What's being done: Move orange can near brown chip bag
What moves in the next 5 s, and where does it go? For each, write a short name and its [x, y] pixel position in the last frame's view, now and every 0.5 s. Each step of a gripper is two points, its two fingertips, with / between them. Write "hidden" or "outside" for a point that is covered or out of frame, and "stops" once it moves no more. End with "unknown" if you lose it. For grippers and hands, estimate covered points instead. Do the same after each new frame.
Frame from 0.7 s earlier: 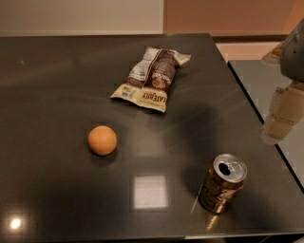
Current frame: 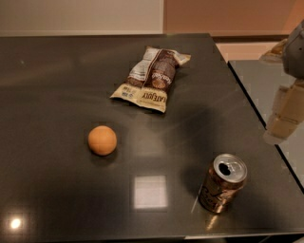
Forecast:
orange soda can: [222, 183] [222, 183] [222, 183] [222, 183] [222, 183] [222, 181] [219, 173] [213, 142] [203, 111] [195, 87] [193, 78]
robot gripper: [260, 58]/[270, 141] [259, 69]/[278, 159] [244, 87]/[272, 179] [226, 107]/[259, 198] [214, 125]/[247, 209] [207, 139]/[234, 209] [208, 147]/[220, 186] [203, 117]/[212, 150] [196, 87]/[200, 115] [190, 65]/[191, 88] [190, 58]/[189, 77]

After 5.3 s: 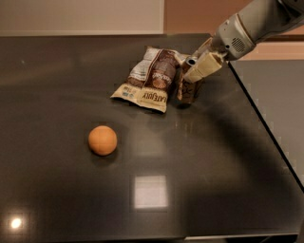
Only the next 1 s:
orange soda can: [190, 80] [185, 83] [183, 84]
robot gripper: [187, 61]/[186, 79] [183, 62]/[181, 81] [180, 65]/[178, 83]

